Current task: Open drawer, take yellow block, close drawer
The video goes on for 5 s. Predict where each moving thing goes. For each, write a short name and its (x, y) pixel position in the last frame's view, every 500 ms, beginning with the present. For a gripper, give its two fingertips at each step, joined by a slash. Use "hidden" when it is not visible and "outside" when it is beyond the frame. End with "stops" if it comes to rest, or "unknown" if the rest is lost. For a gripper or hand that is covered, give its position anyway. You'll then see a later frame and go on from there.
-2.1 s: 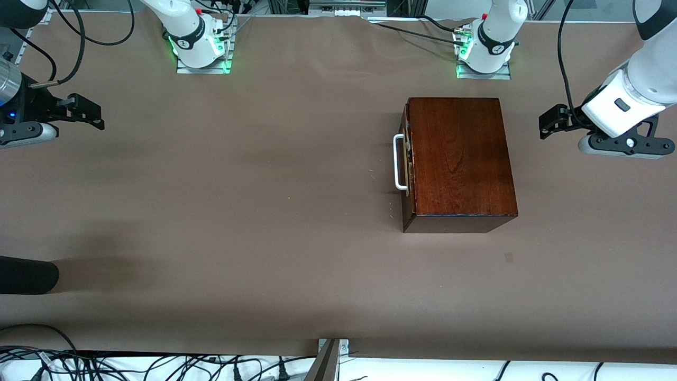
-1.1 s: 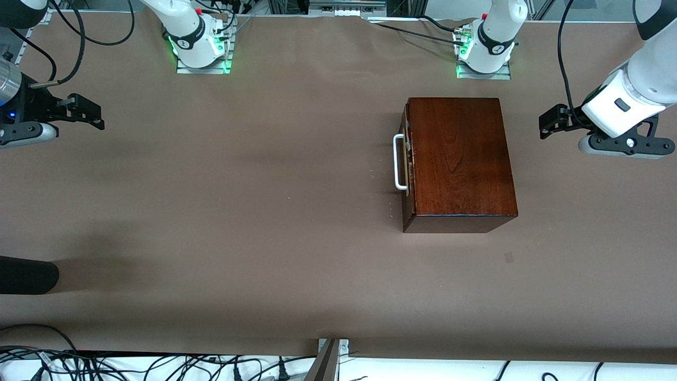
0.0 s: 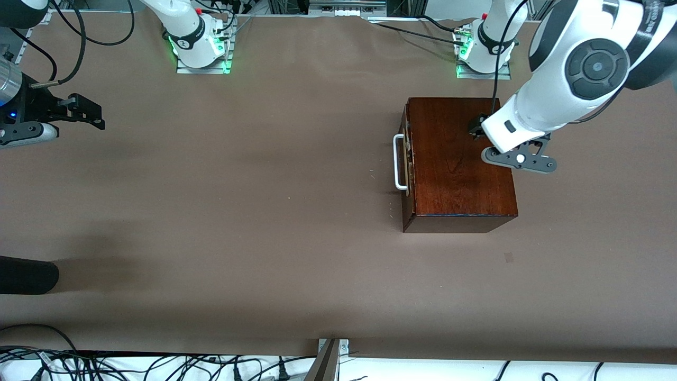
wooden drawer with white handle: (449, 163) (449, 163) (449, 163) (449, 163) (449, 163) (449, 163) (446, 163) (433, 163) (416, 163) (406, 163) (404, 163)
robot's left gripper: (476, 135)/(515, 142) (460, 135)/(499, 141) (407, 147)/(442, 152) (375, 143)/(406, 145) (374, 153)/(403, 156) (372, 158)/(400, 160) (369, 161)/(396, 163) (356, 160)/(384, 163) (339, 160)/(366, 163) (324, 158)/(352, 161) (342, 145)/(374, 150)

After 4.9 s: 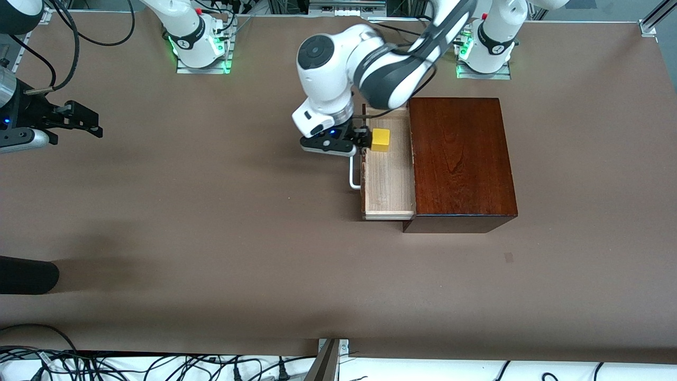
yellow block: (380, 140) (380, 140) (380, 140) (380, 140) (380, 140) (380, 140) (380, 140) (380, 140) (380, 140) (378, 134) (343, 146)
robot's left gripper: (330, 147)/(361, 151) (415, 161)/(454, 166) (509, 173)/(552, 177) (544, 183)/(586, 191) (550, 179)/(594, 187) (554, 135)/(598, 142) stops
robot's right gripper: (58, 140)/(100, 134) (68, 141)/(108, 134) (117, 144)/(155, 131) (203, 146)/(235, 125) (299, 136)/(322, 108) (360, 141)/(374, 114) (377, 142)/(385, 117) (377, 145)/(384, 121) (378, 149)/(382, 129) (381, 141)/(384, 126) (354, 146)/(362, 130)

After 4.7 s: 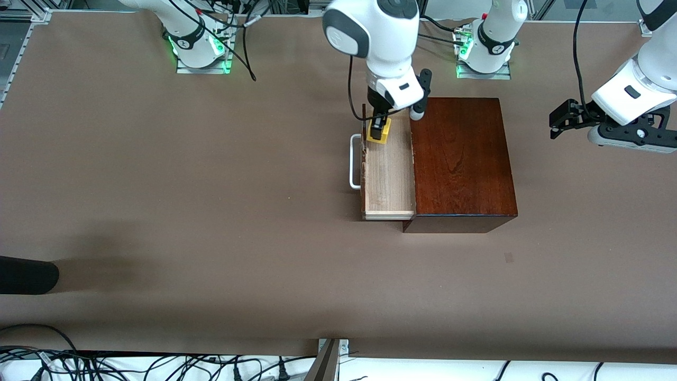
wooden drawer with white handle: (404, 163) (404, 163) (404, 163) (404, 163) (404, 163) (404, 163) (404, 163) (404, 163) (404, 163) (409, 163) (425, 163)
yellow block: (378, 130) (314, 159) (239, 171) (159, 176) (135, 173) (147, 172) (161, 173) (173, 175) (180, 179) (185, 182) (186, 183)
robot's left gripper: (554, 134)/(598, 140) (554, 134)/(598, 140) (553, 134)/(598, 140) (543, 116)/(584, 123) (502, 104)/(536, 124) (424, 122)/(445, 153) (344, 132)/(351, 164) (333, 150)/(334, 179) (335, 150)/(334, 178) (350, 156)/(347, 183) (366, 156)/(362, 184)
robot's right gripper: (377, 138)/(381, 122) (309, 166)/(323, 149) (211, 189)/(233, 174) (125, 191)/(148, 178) (122, 175)/(142, 166) (138, 177)/(157, 170) (151, 175)/(169, 171) (163, 177)/(180, 176) (171, 179)/(187, 180) (177, 182)/(192, 183) (176, 184)/(194, 184)

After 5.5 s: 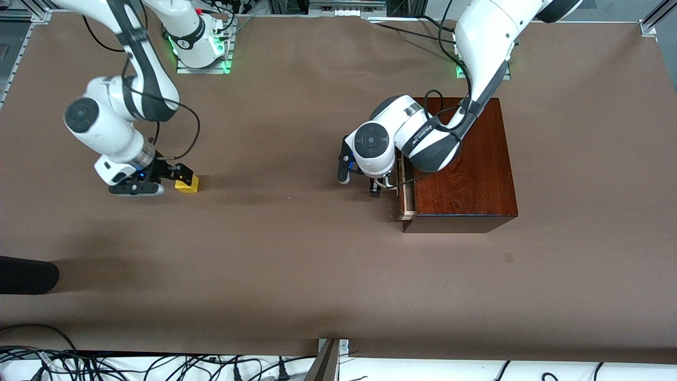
robot's left gripper: (381, 160)/(378, 189) (389, 159)/(385, 188) (392, 158)/(388, 187) (393, 158)/(390, 187) (394, 157)/(390, 187) (383, 145)/(388, 176) (399, 123)/(419, 153) (454, 126)/(486, 152) (514, 119)/(562, 132) (552, 121)/(598, 126) (557, 126)/(601, 129)
robot's right gripper: (159, 183)/(188, 183) (123, 148)/(157, 146) (92, 133)/(132, 128) (87, 141)/(127, 137) (79, 141)/(121, 136) (73, 136)/(115, 131) (68, 136)/(111, 132) stops

